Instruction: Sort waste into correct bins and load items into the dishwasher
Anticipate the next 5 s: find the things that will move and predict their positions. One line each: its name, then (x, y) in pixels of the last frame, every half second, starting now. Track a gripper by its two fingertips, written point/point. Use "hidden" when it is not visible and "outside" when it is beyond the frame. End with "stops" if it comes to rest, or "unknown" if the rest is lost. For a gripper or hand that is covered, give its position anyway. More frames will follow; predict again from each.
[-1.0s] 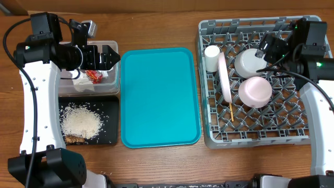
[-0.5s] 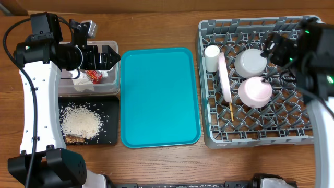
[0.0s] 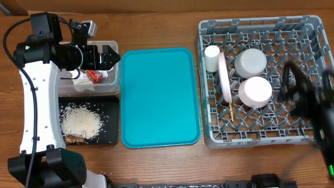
robot's right gripper: (290, 68)/(327, 74) (290, 117)/(324, 117) (259, 100)/(286, 95) (244, 102)/(269, 100) (237, 106)/(261, 106) (235, 108)/(263, 104) stops

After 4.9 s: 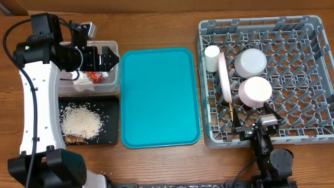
robot's left gripper: (95, 61)/(118, 60) (88, 67)/(120, 77) (92, 92)/(124, 104) (98, 92)/(129, 103) (97, 104)/(126, 111) (100, 108)/(128, 114) (88, 111)/(116, 110) (83, 113)/(110, 108) stops

